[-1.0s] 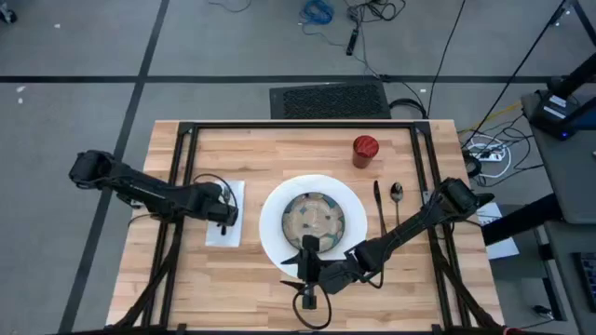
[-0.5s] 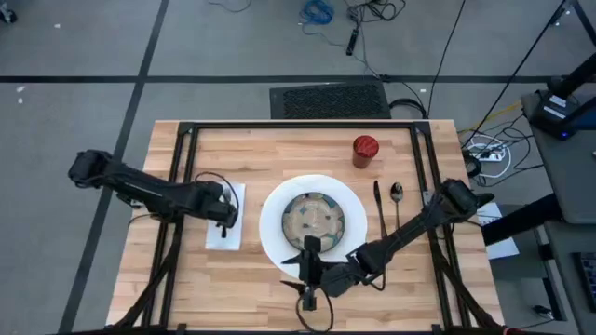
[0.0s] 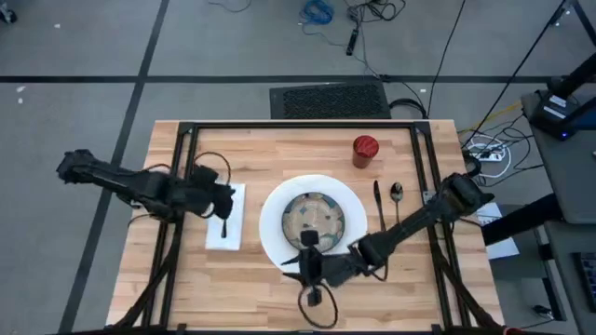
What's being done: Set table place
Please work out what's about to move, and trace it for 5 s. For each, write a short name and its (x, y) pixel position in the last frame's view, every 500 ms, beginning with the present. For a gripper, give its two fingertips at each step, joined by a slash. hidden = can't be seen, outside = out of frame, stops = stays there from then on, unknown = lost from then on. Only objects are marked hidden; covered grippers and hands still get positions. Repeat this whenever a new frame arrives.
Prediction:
red cup: (365, 152) (365, 152) (365, 152) hidden (372, 150) (374, 149) stops
left gripper: (234, 194)/(233, 188) (233, 188)/(231, 181) (247, 207)/(246, 200) (253, 188)/(252, 181) (257, 184)/(256, 177) (254, 180)/(252, 172) (240, 171)/(238, 163) (223, 163)/(221, 156) (221, 172)/(219, 165) (224, 184)/(224, 176) (230, 191)/(230, 184)
right gripper: (281, 264)/(282, 274) (292, 225)/(293, 229) (304, 193)/(304, 195) (343, 153)/(340, 160) (370, 146)/(361, 154) (375, 141)/(368, 150) (377, 138)/(373, 148) (374, 156)/(374, 161) (373, 178)/(373, 182) (383, 188)/(383, 191) (381, 195)/(381, 198)

